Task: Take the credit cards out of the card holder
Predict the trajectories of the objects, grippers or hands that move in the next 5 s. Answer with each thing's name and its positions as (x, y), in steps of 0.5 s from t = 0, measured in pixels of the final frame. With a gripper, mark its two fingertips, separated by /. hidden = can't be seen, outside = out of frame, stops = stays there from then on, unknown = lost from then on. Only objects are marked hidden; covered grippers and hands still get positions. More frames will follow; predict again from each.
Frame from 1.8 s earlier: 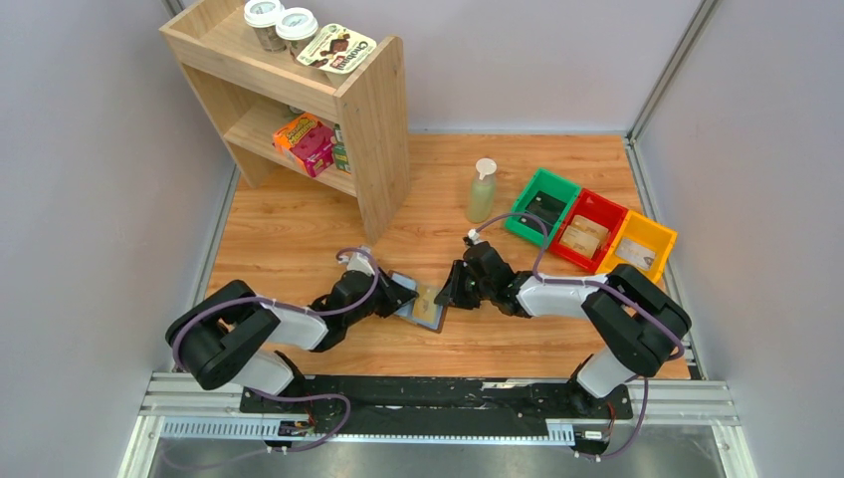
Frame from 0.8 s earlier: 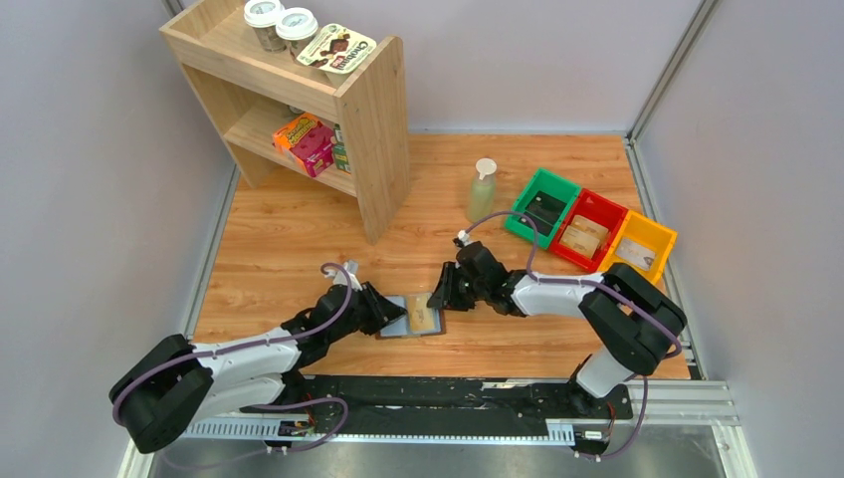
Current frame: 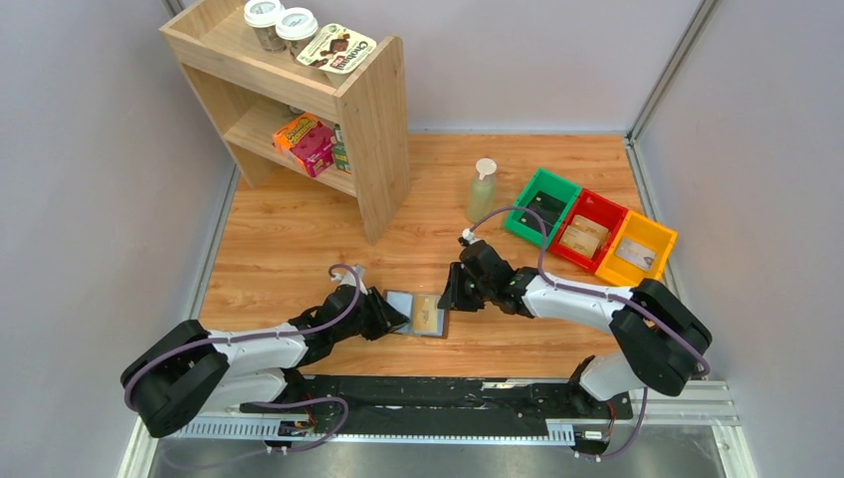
gold credit card: (426, 314) (421, 316) (416, 317) (415, 312) (412, 311) (406, 312) (398, 310) (401, 296) (416, 269) (420, 256) (427, 265)
left gripper: (409, 317)/(404, 324) (409, 317)/(404, 324) (410, 317)/(404, 324) (410, 309)/(405, 315) (408, 308)/(404, 313) (401, 311)/(398, 315) (392, 311)/(390, 314) (396, 298)/(393, 302) (412, 276)/(409, 280) (415, 266)/(413, 270) (419, 269)/(417, 274)
right gripper: (439, 305)/(443, 309) (433, 308)/(437, 312) (427, 310)/(431, 314) (427, 309)/(431, 313) (426, 307)/(429, 311) (425, 306)/(429, 310) (429, 292)/(433, 297) (428, 288)/(433, 295) (424, 279)/(429, 287) (422, 274)/(427, 280) (432, 280)/(437, 287)

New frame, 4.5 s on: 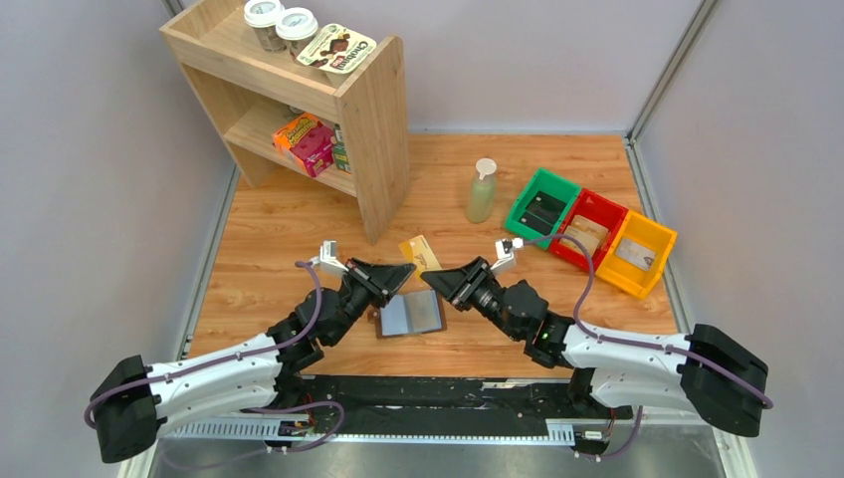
gold credit card: (421, 255) (428, 266) (435, 277) (442, 288) (446, 281) (450, 274) (473, 264) (530, 248) (580, 234) hidden (585, 236)
left gripper: (415, 265)/(413, 269) (420, 270)/(418, 275) (424, 274)/(422, 280) (428, 279)/(427, 285) (424, 276)/(421, 283) (419, 274)/(414, 280) (403, 270)/(400, 280) (369, 264)/(371, 284) (342, 259)/(350, 288) (361, 259)/(376, 293) (381, 262)/(399, 301)
right gripper: (422, 273)/(427, 280) (433, 281)/(437, 287) (445, 288)/(447, 295) (456, 296)/(457, 302) (460, 290)/(462, 296) (463, 285)/(466, 290) (484, 274)/(487, 279) (535, 253)/(539, 258) (575, 236)/(582, 241) (546, 240)/(562, 250) (505, 259)/(528, 272)

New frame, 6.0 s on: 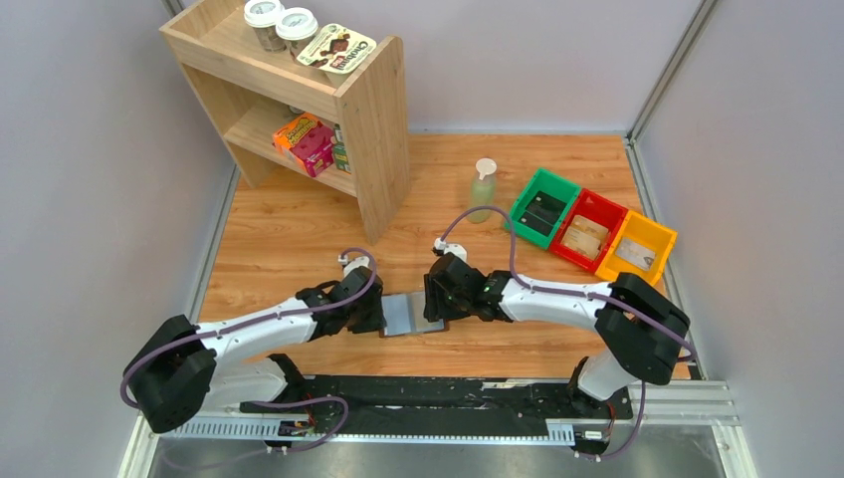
brown card holder with clear sleeves: (413, 313) (418, 312) (423, 312) stops
left gripper: (381, 301)/(385, 326) (386, 303)/(391, 328) (389, 305)/(393, 330) (391, 305)/(395, 330) (393, 306)/(397, 330) (391, 308)/(396, 331) (389, 310)/(394, 331) (411, 302)/(400, 321) (430, 296)/(406, 312) stops
right gripper: (426, 288)/(427, 318) (424, 288)/(428, 320) (422, 288)/(429, 321) (421, 289)/(427, 321) (420, 289)/(425, 320) (419, 281)/(423, 317) (417, 272)/(421, 313) (432, 283)/(436, 305) (444, 293)/(449, 300) stops

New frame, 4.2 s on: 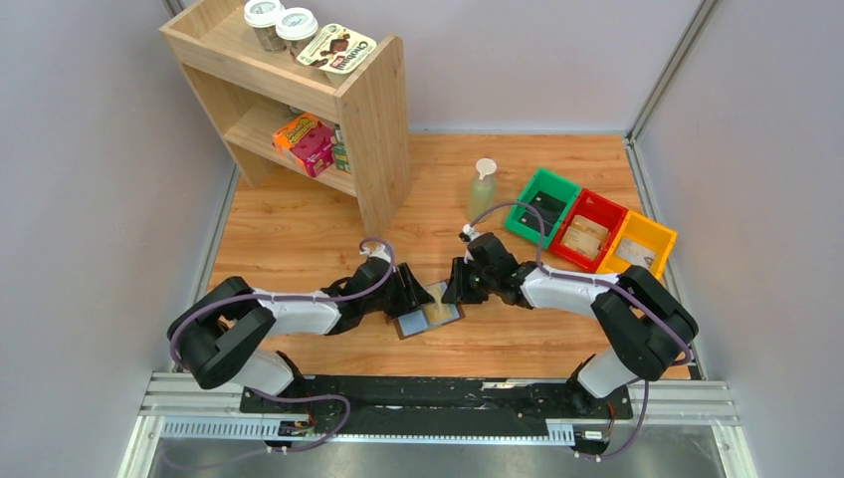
left gripper: (434, 298)/(407, 313) (431, 299)/(410, 312) (427, 300)/(413, 310) (423, 302)/(412, 310) (418, 306)/(412, 310) (415, 308)/(411, 313) (418, 309)/(412, 315) (418, 311)/(411, 318) (418, 310)/(410, 317) (414, 313)/(406, 318) (411, 314)/(404, 320)

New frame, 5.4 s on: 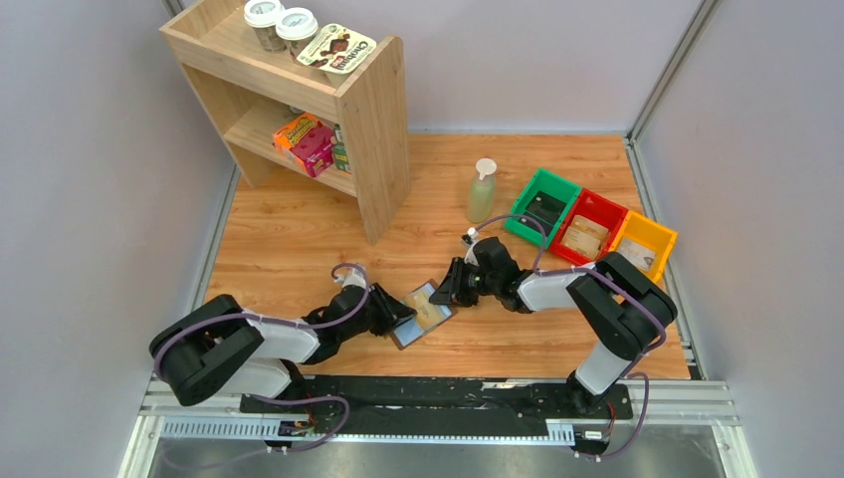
gold credit card: (426, 309) (426, 309) (424, 308) (423, 307) (418, 307) (407, 312) (398, 313) (402, 294) (414, 261) (420, 251) (424, 245)
left gripper: (417, 312)/(407, 320) (422, 308)/(412, 316) (421, 305)/(413, 313) (419, 306)/(413, 311) (413, 307)/(409, 312) (402, 312)/(399, 316) (395, 314)/(392, 318) (399, 297)/(396, 301) (410, 268)/(408, 272) (417, 260)/(414, 265) (421, 255)/(417, 261)
right gripper: (430, 300)/(435, 304) (430, 299)/(436, 303) (431, 297)/(437, 302) (431, 297)/(437, 302) (431, 297)/(437, 302) (433, 296)/(438, 301) (438, 291)/(444, 296) (437, 286)/(443, 293) (434, 284)/(440, 293) (421, 272)/(429, 279) (421, 267)/(427, 274)

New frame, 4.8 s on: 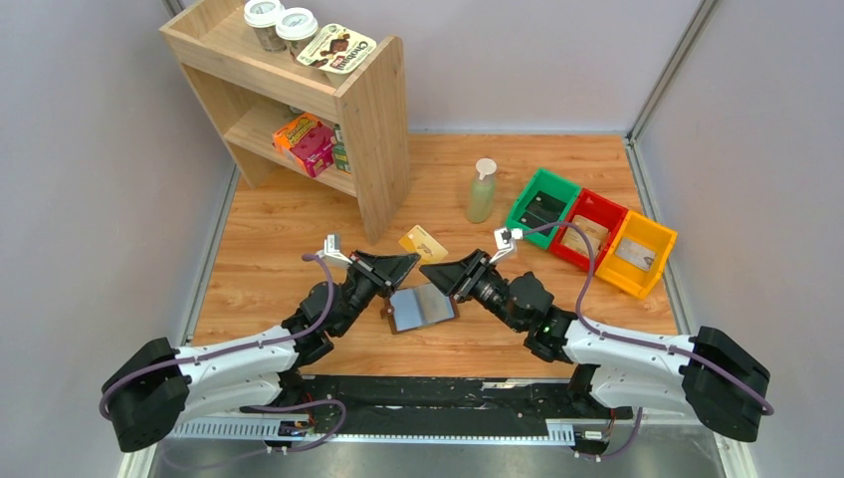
gold credit card: (423, 246) (425, 244) (447, 236) (501, 234) (555, 231) (577, 232) (582, 239) stops
left gripper: (421, 255)/(417, 260) (422, 255)/(417, 261) (417, 265)/(412, 274) (389, 257)/(391, 277) (361, 248)/(369, 279) (352, 245)/(365, 280) (362, 246)/(379, 285) (385, 257)/(398, 298) (390, 276)/(398, 308) (392, 286)/(396, 315) (396, 285)/(399, 312)
right gripper: (419, 267)/(427, 275) (423, 268)/(427, 273) (445, 258)/(449, 263) (499, 248)/(504, 254) (554, 239)/(559, 245) (573, 240)/(581, 246) (565, 229)/(586, 243) (471, 270)/(493, 283) (445, 276)/(457, 301) (428, 278)/(437, 312) (425, 274)/(437, 308)

